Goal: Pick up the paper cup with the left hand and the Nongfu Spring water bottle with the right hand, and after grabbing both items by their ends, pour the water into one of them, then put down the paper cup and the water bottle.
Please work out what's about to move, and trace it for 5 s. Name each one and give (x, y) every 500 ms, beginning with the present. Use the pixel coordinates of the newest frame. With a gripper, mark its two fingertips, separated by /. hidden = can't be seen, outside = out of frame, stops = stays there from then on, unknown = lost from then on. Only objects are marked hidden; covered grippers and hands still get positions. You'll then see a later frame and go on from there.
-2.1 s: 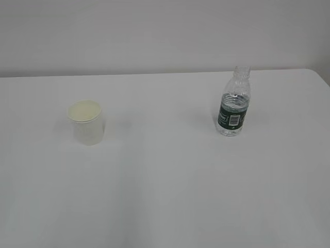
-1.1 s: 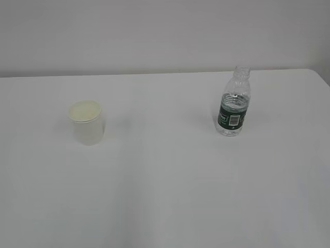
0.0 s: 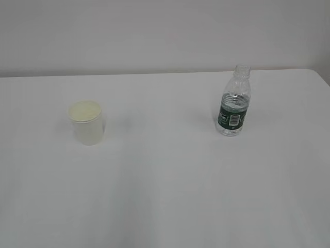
robot's left gripper: outside outside outside outside outside outside outside outside outside outside (11, 67)/(34, 70)
robot's right gripper: outside outside outside outside outside outside outside outside outside outside (318, 74)/outside

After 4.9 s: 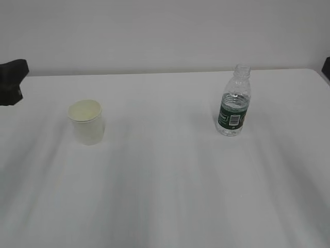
clear water bottle with green label: (234, 103) (234, 103) (234, 103) (234, 103) (234, 103) (234, 103) (234, 103) (234, 102) (234, 100) (229, 98) (228, 96)
robot's left gripper: (2, 63)/(25, 65) (43, 89)/(63, 93) (40, 112)/(60, 115) (47, 128)/(66, 131) (49, 128)/(68, 132) (56, 130)/(77, 135) (57, 130)/(81, 137) (57, 130)/(81, 137) (57, 130)/(80, 137) (55, 129)/(79, 136) (54, 129)/(78, 135)
robot's right gripper: (325, 69)/outside (295, 97)/(313, 96) (264, 122)/(280, 120) (254, 142)/(277, 135) (248, 143)/(273, 135) (238, 130)/(262, 122) (230, 127)/(252, 119) (225, 121)/(246, 114) (221, 116)/(242, 109) (214, 110)/(235, 105) (214, 107)/(234, 101)

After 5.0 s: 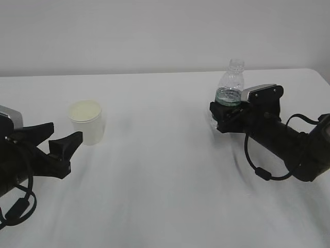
white paper cup: (87, 122) (87, 122) (87, 122) (87, 122) (87, 122) (87, 122) (87, 122) (87, 122) (88, 122) (92, 119) (94, 117)
clear water bottle with green label: (228, 96) (229, 96) (228, 97) (228, 100) (240, 104) (272, 91) (280, 102) stops
robot's left gripper: (54, 129)/(78, 135) (53, 129)/(77, 135) (53, 129)/(77, 135) (53, 129)/(77, 135) (53, 129)/(77, 135) (50, 128)/(75, 134) (48, 131)/(79, 137) (66, 134)/(91, 139) (71, 128)/(95, 132) (75, 121)/(99, 125) (79, 118)/(103, 120)
robot's right gripper: (214, 107)/(234, 101) (216, 106)/(232, 102) (217, 106)/(231, 102) (217, 110)/(231, 105) (227, 115)/(243, 109) (255, 100)/(274, 93) (259, 118)/(279, 109) stops

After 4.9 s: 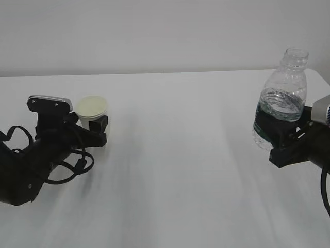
white paper cup: (94, 117) (94, 116) (97, 114) (98, 112) (99, 109) (100, 106) (100, 107) (105, 111) (121, 126) (137, 142) (153, 158)
clear water bottle with green label: (280, 103) (283, 101) (283, 101) (283, 101) (283, 101) (283, 101) (283, 101) (283, 102) (284, 103) (284, 105) (287, 106)
robot's left gripper: (78, 117)/(102, 119) (81, 117)/(104, 120) (85, 113)/(108, 115) (86, 115)/(109, 117) (87, 111)/(110, 113) (89, 105)/(111, 106) (92, 105)/(110, 106) (95, 105)/(112, 108) (115, 104)/(130, 112) (140, 120)/(152, 132) (153, 148)/(161, 163)
robot's right gripper: (261, 118)/(281, 109) (263, 116)/(284, 108) (263, 116)/(284, 108) (263, 116)/(284, 108) (263, 116)/(284, 108) (263, 116)/(284, 108) (263, 116)/(284, 108) (263, 116)/(284, 108) (263, 116)/(284, 108) (263, 118)/(284, 110) (266, 121)/(287, 113)

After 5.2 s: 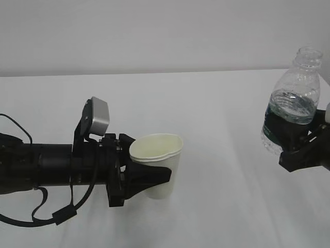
white paper cup: (157, 165) (173, 175) (181, 163) (189, 167) (192, 172) (204, 173) (217, 169) (223, 173) (223, 175) (224, 178) (225, 180)
clear water bottle with green label: (291, 104) (292, 113) (312, 110) (322, 114) (313, 123) (310, 129) (309, 134) (307, 136) (306, 137) (304, 136) (302, 136)
robot's left gripper: (159, 153)/(166, 169) (175, 163)/(183, 181) (180, 147)/(189, 165) (190, 158)/(198, 178) (190, 160)/(198, 181) (203, 162)/(212, 185) (216, 154)/(225, 178) (221, 159)/(230, 184) (221, 160)/(231, 184) (222, 164)/(231, 188) (224, 166)/(233, 190)
robot's right gripper: (270, 120)/(291, 111) (271, 129)/(292, 120) (292, 127)/(315, 117) (303, 129)/(327, 118) (293, 143)/(315, 129) (292, 146)/(313, 130) (293, 152)/(313, 132) (295, 154)/(312, 132) (296, 155)/(311, 131) (295, 152)/(309, 127) (295, 150)/(308, 124)

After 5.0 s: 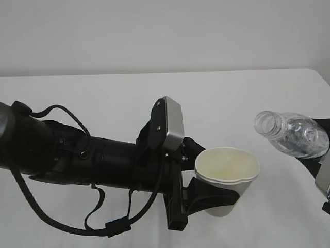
clear water bottle with green label: (302, 136) (300, 136) (297, 135) (292, 131) (291, 129) (291, 126) (290, 124) (291, 122) (291, 120) (293, 117) (292, 118)
robot's left gripper: (224, 166)/(233, 190) (229, 169)/(236, 195) stops
robot's right gripper: (295, 150)/(307, 124) (295, 148)/(306, 122) (290, 147)/(299, 120) (285, 139)/(293, 113) (285, 136)/(292, 110) (286, 133)/(293, 106) (286, 130)/(293, 103) (288, 126)/(295, 99) (290, 123)/(297, 96) stops

